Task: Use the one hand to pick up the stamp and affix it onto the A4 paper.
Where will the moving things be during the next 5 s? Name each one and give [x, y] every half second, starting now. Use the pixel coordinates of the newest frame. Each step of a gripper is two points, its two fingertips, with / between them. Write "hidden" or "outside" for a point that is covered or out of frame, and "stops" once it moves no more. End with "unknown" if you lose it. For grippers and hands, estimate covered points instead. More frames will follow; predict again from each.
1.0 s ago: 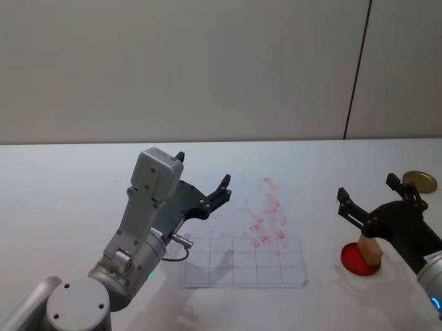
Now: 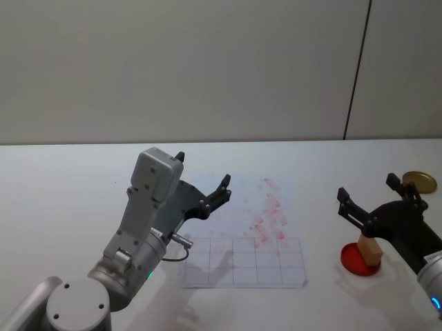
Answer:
wooden stamp: [369, 250] [369, 250] [369, 250] [369, 250] [369, 250] [369, 250] [368, 249] [353, 233] [322, 239] [288, 252] [273, 258]
robot's right gripper: [339, 192]/[384, 177] [339, 192]/[384, 177] [338, 199]/[384, 187] [344, 210]/[389, 202] [347, 228]/[391, 220] [350, 242]/[380, 237] [359, 246]/[370, 244] [347, 229]/[357, 227] [304, 224]/[313, 221] [270, 245]/[279, 242] [266, 260]/[275, 256]

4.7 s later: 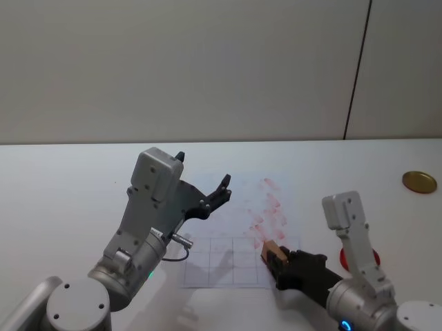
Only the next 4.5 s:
wooden stamp: [274, 257] [273, 258] [273, 254] [280, 223] [287, 192] [310, 191] [346, 219] [370, 241] [374, 249] [372, 252]
robot's right gripper: [267, 254]/[275, 250] [267, 263]/[275, 260] [267, 267]/[276, 264] [270, 247]/[279, 244] [274, 192]/[283, 188] [298, 187]/[308, 184] [339, 222]/[349, 220] [364, 244]/[374, 242] [362, 249]/[373, 247] [348, 243]/[380, 237]

